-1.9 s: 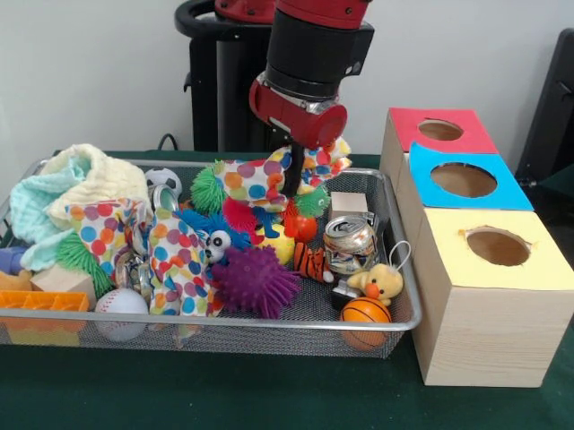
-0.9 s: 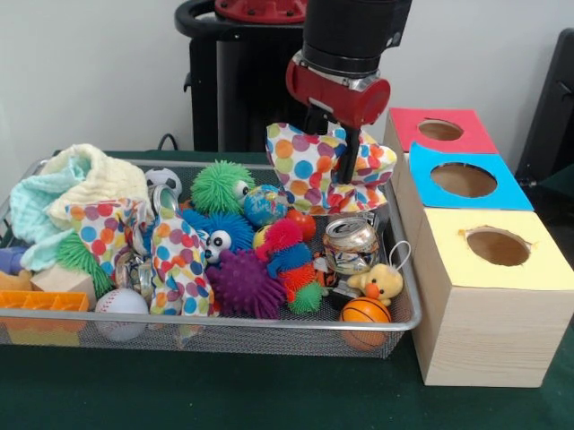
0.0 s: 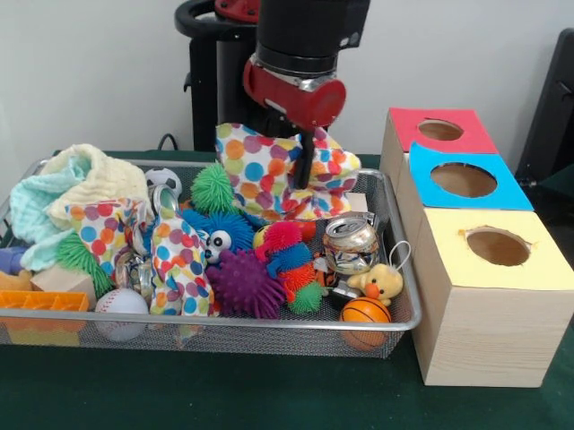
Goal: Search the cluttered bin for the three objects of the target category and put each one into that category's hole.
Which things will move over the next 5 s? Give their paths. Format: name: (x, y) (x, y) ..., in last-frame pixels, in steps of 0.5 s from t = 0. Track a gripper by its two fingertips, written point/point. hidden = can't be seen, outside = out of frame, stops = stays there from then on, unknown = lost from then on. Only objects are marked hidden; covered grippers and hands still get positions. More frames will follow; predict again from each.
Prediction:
polka-dot napkin: (285, 175) (191, 178) (167, 180) (227, 199) (211, 224) (139, 224) (86, 211) (85, 211) (98, 218) (118, 231) (133, 233)
polka-dot napkin: (109, 231) (109, 231) (109, 231) (109, 231) (109, 231) (109, 231) (109, 231) (109, 231) (109, 231) hidden (120, 239)
gripper: (299, 180)/(273, 164) (202, 192)/(183, 175) (162, 189)/(144, 172) (238, 204)/(214, 187) (229, 230)/(199, 213) (149, 234)/(116, 213) (87, 222)/(50, 198) (85, 221)/(49, 197) (89, 222)/(54, 198) (112, 240)/(77, 218) (120, 242)/(92, 222)

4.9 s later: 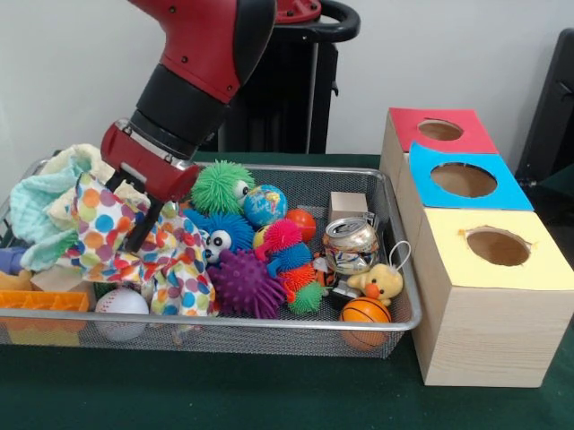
polka-dot napkin: (128, 232) (151, 237) (174, 238) (197, 228) (240, 212) (280, 202) (277, 198) (245, 178) (176, 203) (171, 287) (171, 340)
polka-dot napkin: (117, 239) (135, 237) (152, 236) (172, 237) (196, 233) (228, 219) (231, 216) (191, 217) (147, 235) (139, 231) (139, 229)
polka-dot napkin: (183, 271) (191, 273) (203, 272) (223, 261) (253, 252) (267, 256) (257, 260) (240, 254) (224, 250) (220, 249) (218, 251)
multicolored spiky caterpillar toy: (291, 264) (293, 264) (297, 264) (302, 263) (306, 265) (307, 267) (304, 266) (295, 264) (290, 264) stops
purple spiky ball: (247, 284) (249, 284) (254, 284) (263, 283) (266, 286) (261, 290) (256, 289) (255, 288) (251, 288) stops
blue spiky toy with eyes: (218, 236) (224, 234) (235, 230) (248, 227) hidden (221, 230) stops
crushed gold can: (139, 280) (145, 283) (154, 285) (168, 288) (175, 289) (177, 288) (178, 288) (178, 288) (170, 297) hidden hidden
globe ball: (265, 205) (265, 205) (269, 203) (274, 199) (277, 199) hidden hidden (277, 198) stops
yellow ball: (273, 244) (275, 243) (277, 243) hidden hidden hidden (305, 233) stops
gripper: (119, 242)/(91, 222) (140, 247)/(116, 229) (181, 258)/(164, 241) (203, 249)/(192, 235) (244, 229)/(230, 215) (301, 218)/(280, 207) (306, 214)/(283, 204) (259, 195)/(237, 183) (236, 135)/(212, 119) (230, 120)/(205, 105) (256, 136)/(230, 122)

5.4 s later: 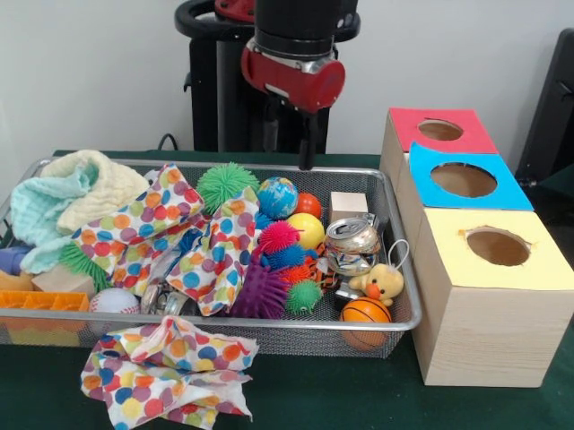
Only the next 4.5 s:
polka-dot napkin: (217, 254) (217, 254) (217, 254) (217, 254) (217, 254) (217, 254) (217, 254) (217, 254) (216, 254) (181, 256)
crushed gold can: (352, 246) (352, 246) (352, 246) (352, 246) (352, 246) (352, 246) (352, 248) (349, 254) (329, 268) (313, 294)
purple spiky ball: (250, 287) (250, 287) (250, 287) (250, 287) (250, 287) (250, 287) (250, 287) (250, 287) (249, 288) (237, 287)
gripper: (299, 168)/(272, 155) (309, 183)/(282, 170) (338, 192)/(313, 180) (344, 188)/(321, 176) (359, 197)/(337, 184) (373, 211)/(351, 198) (363, 226)/(343, 213) (365, 236)/(344, 223) (334, 257)/(312, 242) (242, 301)/(220, 287)

